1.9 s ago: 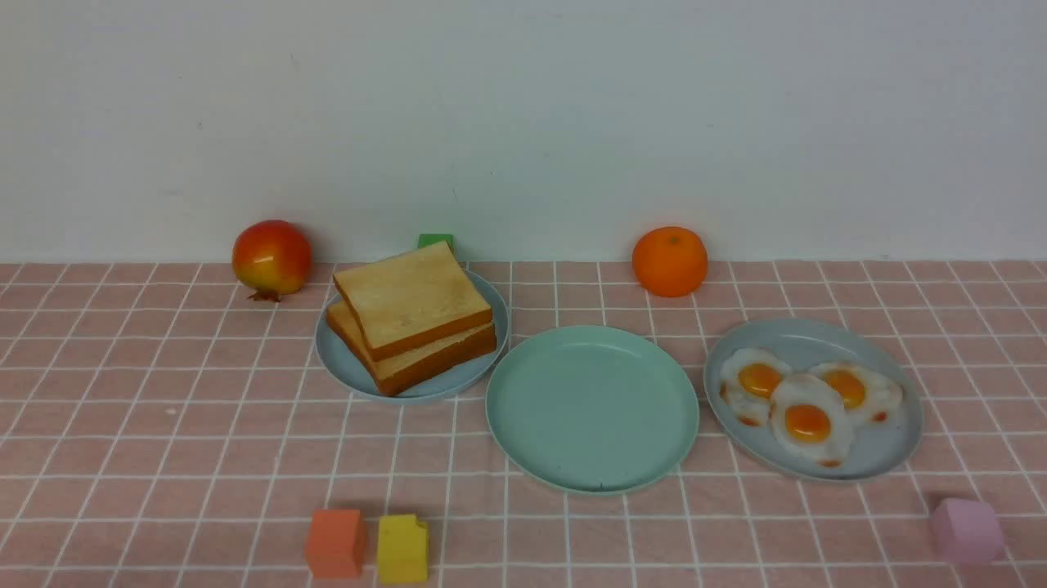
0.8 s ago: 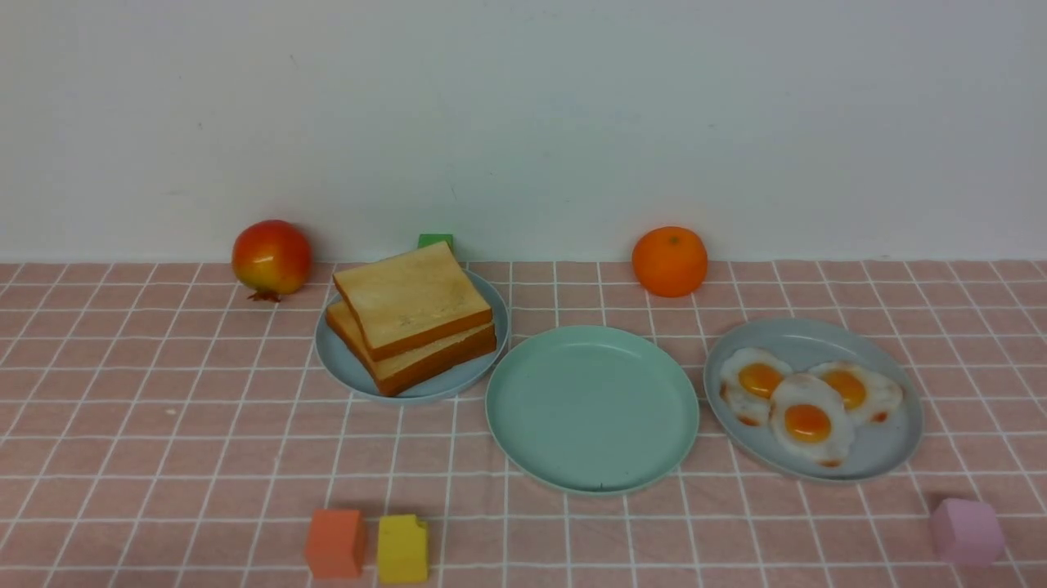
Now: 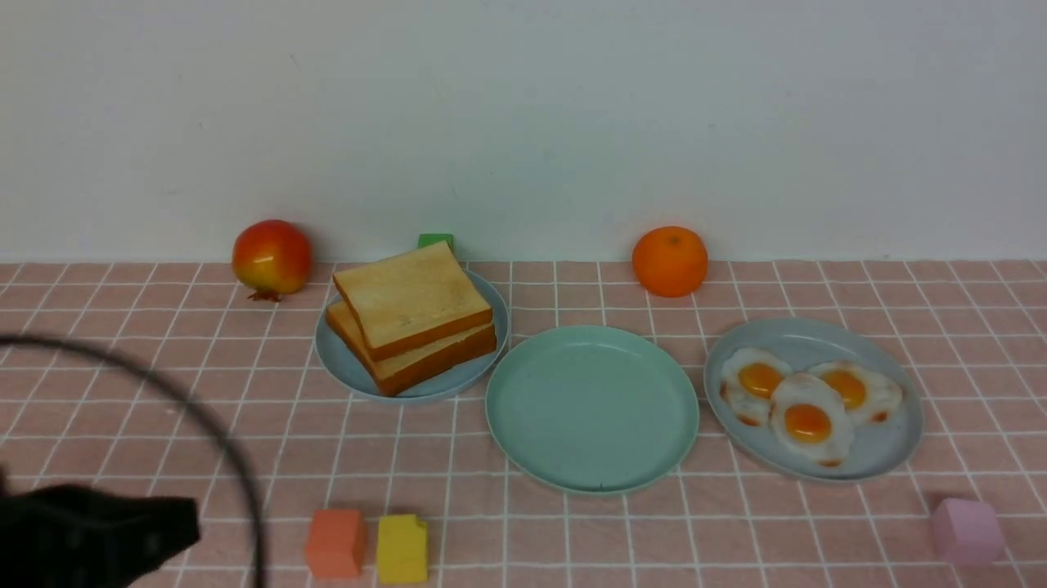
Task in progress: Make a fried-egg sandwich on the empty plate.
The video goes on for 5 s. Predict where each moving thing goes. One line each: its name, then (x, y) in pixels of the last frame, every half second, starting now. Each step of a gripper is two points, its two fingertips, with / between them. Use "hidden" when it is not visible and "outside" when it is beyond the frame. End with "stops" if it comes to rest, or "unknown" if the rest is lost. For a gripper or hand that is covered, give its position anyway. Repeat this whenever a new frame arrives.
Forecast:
toast slice: (411, 301) (411, 301) (411, 301) (411, 301) (411, 301) (408, 299) (407, 256) (525, 329) (589, 395) stops
robot's left gripper: (175, 522)/(177, 521) (258, 477)/(260, 477) (386, 401)/(388, 402) (398, 314)/(400, 316) (396, 313)/(425, 346) (408, 321)/(418, 334) (407, 274)/(413, 281) (598, 365)/(602, 372) (597, 416)/(601, 423) (587, 394)/(618, 440) (541, 283)/(543, 284)

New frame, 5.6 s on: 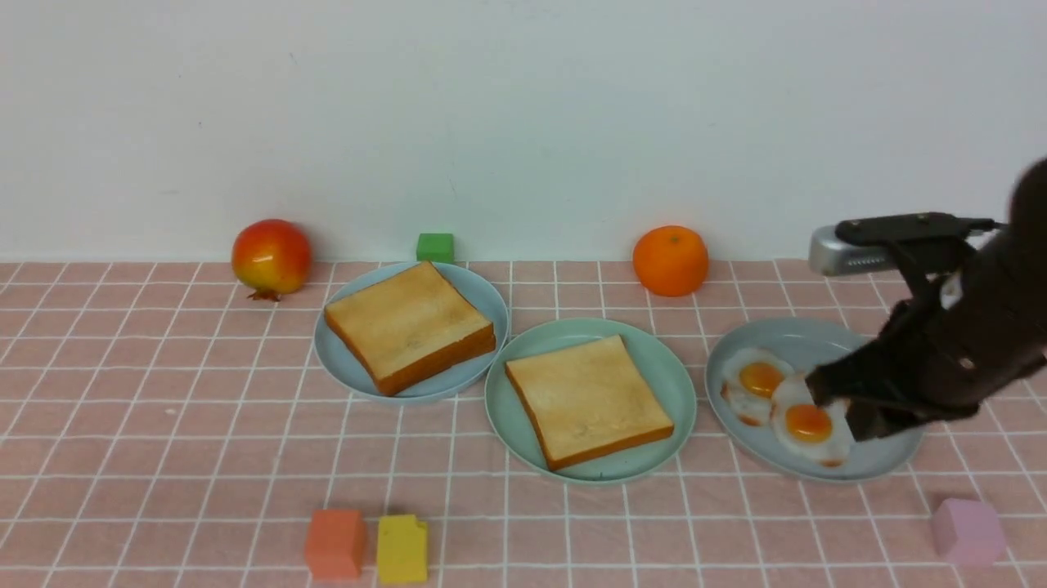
fried egg: (810, 418) (810, 418) (810, 418) (810, 418) (810, 418) (808, 419) (791, 423) (787, 426) stops
robot's right gripper: (849, 431)/(870, 427) (808, 394)/(856, 384) (789, 393)/(831, 375) (790, 395)/(831, 375) (793, 382)/(834, 361) (782, 401)/(822, 381) (787, 402)/(805, 392) (807, 380)/(807, 380) (829, 400)/(830, 400) (757, 417)/(796, 416) (740, 425)/(806, 412)

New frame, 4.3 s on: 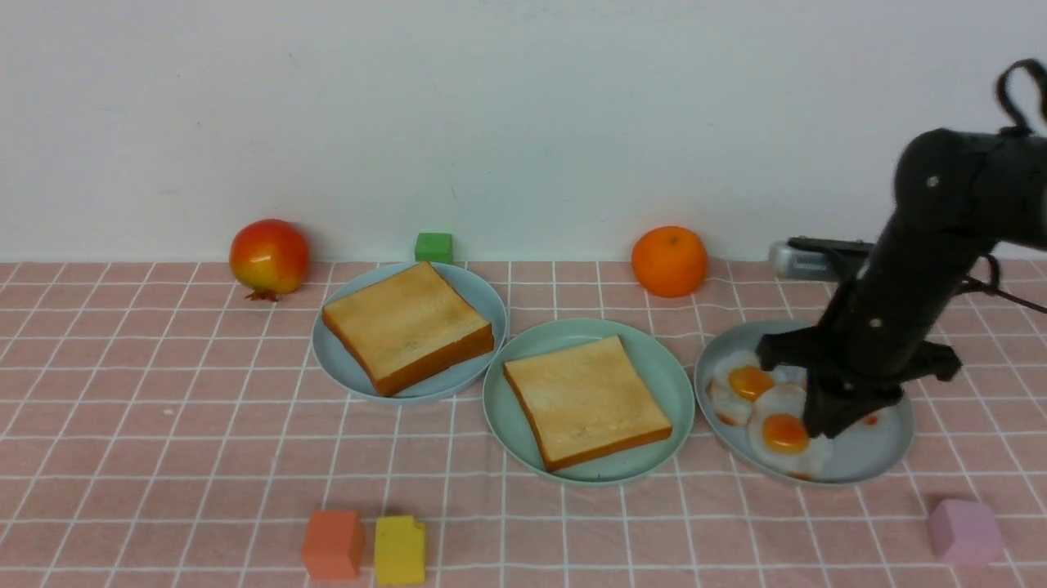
fried egg: (788, 430) (789, 431) (790, 433) (790, 434) (790, 434) (798, 434) (813, 426) (786, 397) (700, 370) (606, 389) (589, 403)
robot's right gripper: (804, 429)/(819, 429) (739, 414)/(805, 401) (738, 426)/(804, 413) (737, 422)/(802, 404) (730, 436)/(794, 414) (742, 435)/(780, 421) (775, 433)/(776, 432) (784, 398)/(785, 398) (646, 370)/(647, 370) (566, 397)/(567, 397) (548, 415)/(581, 395)

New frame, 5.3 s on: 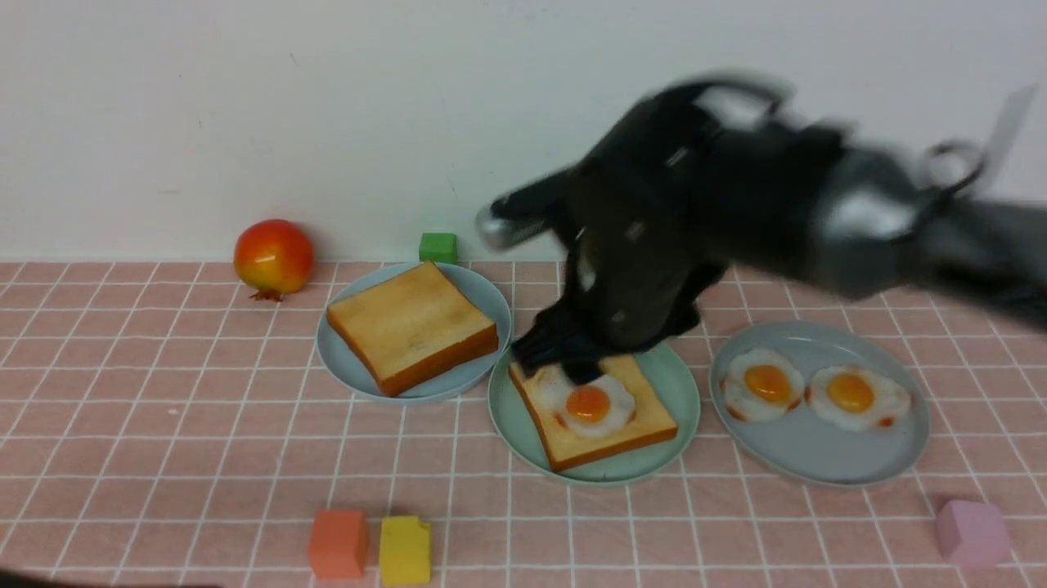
toast slice: (411, 323) (411, 323) (411, 323) (411, 323) (411, 323) (413, 319) (403, 299) (548, 368) (592, 389) stops
robot's left gripper: outside (354, 437)/(356, 438) (410, 341)/(432, 358) (424, 334)/(452, 366) (435, 342)/(457, 370) (446, 350)/(446, 351) (436, 305)/(437, 306) (601, 395)/(602, 397) (622, 416)/(622, 417) (623, 425)/(624, 428) (620, 395)/(636, 440)
robot's right gripper: (580, 369)/(638, 336) (1015, 409)/(1016, 409) outside outside outside outside outside outside outside outside outside

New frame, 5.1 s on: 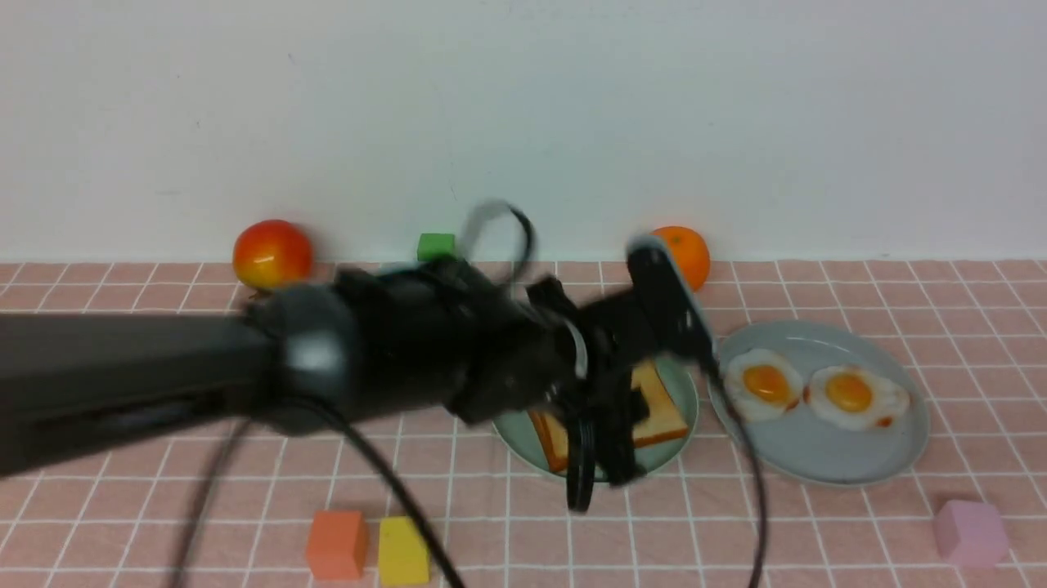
robot's left gripper: (620, 371)/(640, 415) (426, 354)/(427, 356) (260, 531)/(261, 533) (267, 564)/(268, 566) (268, 566)/(269, 568) (268, 568)/(269, 570) (268, 569)/(270, 571) (268, 569)/(270, 571) (174, 498)/(176, 500) outside outside

